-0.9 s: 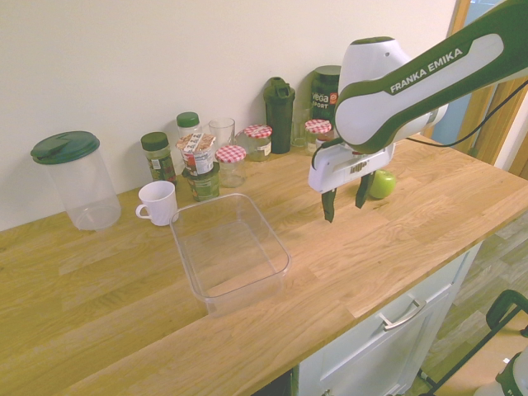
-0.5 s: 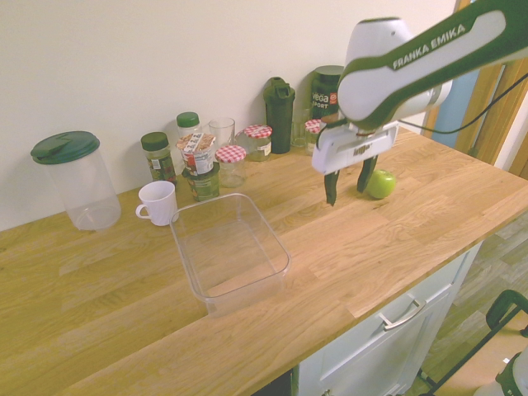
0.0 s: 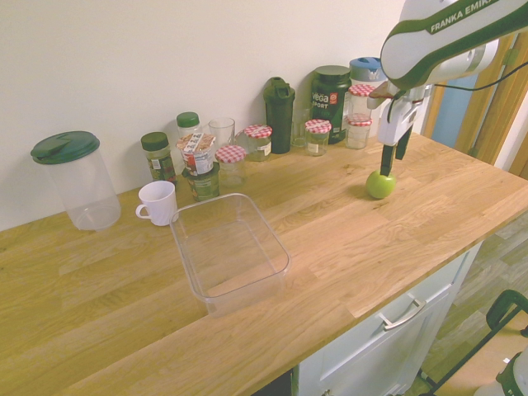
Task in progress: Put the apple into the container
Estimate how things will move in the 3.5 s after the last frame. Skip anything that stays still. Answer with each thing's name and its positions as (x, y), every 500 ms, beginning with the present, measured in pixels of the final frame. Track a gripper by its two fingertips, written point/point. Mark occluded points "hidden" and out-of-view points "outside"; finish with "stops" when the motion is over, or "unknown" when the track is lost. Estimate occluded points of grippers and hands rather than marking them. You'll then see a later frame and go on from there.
green apple: (380, 184) (380, 184) (380, 184) (377, 181) (348, 144) (272, 167) (239, 215) (234, 229)
robot gripper: (384, 177)/(398, 159) (378, 194)/(391, 176) (378, 200)/(391, 181) (377, 193)/(388, 177) (347, 155)/(361, 141) (270, 183)/(287, 163) (235, 234)/(255, 212) (230, 247)/(250, 227)

